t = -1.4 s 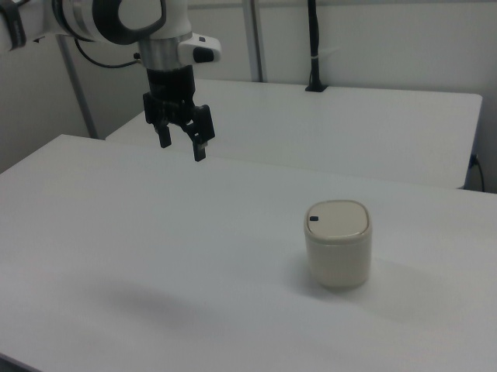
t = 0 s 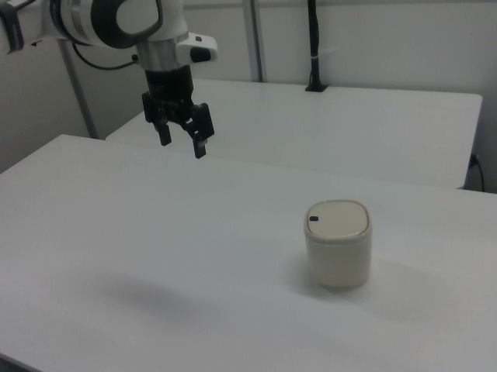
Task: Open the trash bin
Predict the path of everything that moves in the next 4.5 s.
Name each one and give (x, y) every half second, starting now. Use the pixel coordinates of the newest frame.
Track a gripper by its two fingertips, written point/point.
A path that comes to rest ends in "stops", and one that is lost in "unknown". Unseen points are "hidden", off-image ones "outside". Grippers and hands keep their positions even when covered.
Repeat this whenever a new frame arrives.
cream trash bin lid: (338, 219) (338, 219) (338, 219) (338, 219) (338, 219) (338, 219) (338, 220) (342, 216) (353, 207) (360, 201)
gripper: (201, 157)/(169, 146) (200, 154)/(168, 143) (211, 151)/(179, 142) (236, 156)/(225, 154) (294, 172)/(293, 172) (317, 197)/(317, 197) (324, 217)/(323, 217) (324, 218)/(324, 218) (285, 163)/(284, 162) (199, 146)/(179, 140)

